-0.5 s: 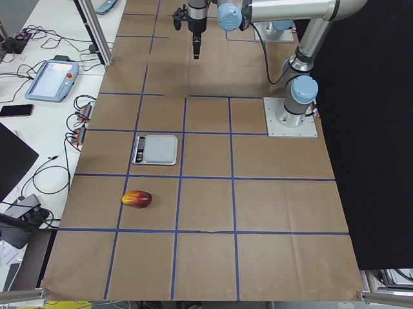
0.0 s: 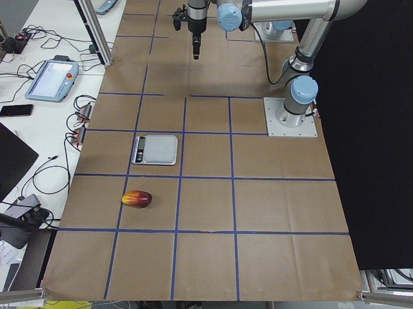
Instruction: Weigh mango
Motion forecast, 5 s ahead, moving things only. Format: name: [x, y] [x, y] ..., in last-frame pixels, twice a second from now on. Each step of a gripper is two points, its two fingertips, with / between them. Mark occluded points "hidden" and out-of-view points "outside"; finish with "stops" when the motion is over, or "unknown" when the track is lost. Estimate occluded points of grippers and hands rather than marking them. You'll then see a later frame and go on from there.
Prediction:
red and yellow mango: [137, 199] [137, 199] [137, 199] [137, 199] [137, 199] [137, 199] [137, 199] [138, 196] [144, 182] [150, 169] [154, 158]
black two-finger gripper: [196, 59]/[196, 57] [186, 74]/[186, 72] [176, 90]/[176, 87] [158, 127]/[159, 121] [136, 178]/[137, 168] [125, 206]/[128, 191] [131, 211]/[134, 194] [136, 209]/[138, 193] [143, 195]/[145, 180] [150, 180]/[151, 166] [153, 168]/[154, 155]

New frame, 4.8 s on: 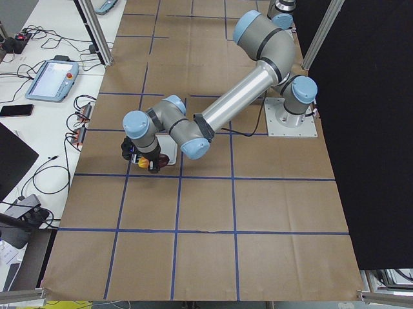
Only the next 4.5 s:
red and yellow mango: [154, 161] [154, 155] [154, 150] [154, 144] stops
black two-finger gripper: [154, 172]/[155, 158] [152, 164]/[153, 151] [151, 156]/[151, 144] [150, 149]/[150, 136] [160, 118]/[159, 107] [170, 88]/[169, 77] [186, 66]/[186, 58] [196, 56]/[196, 50] [196, 57]/[196, 54] [196, 58]/[196, 56]

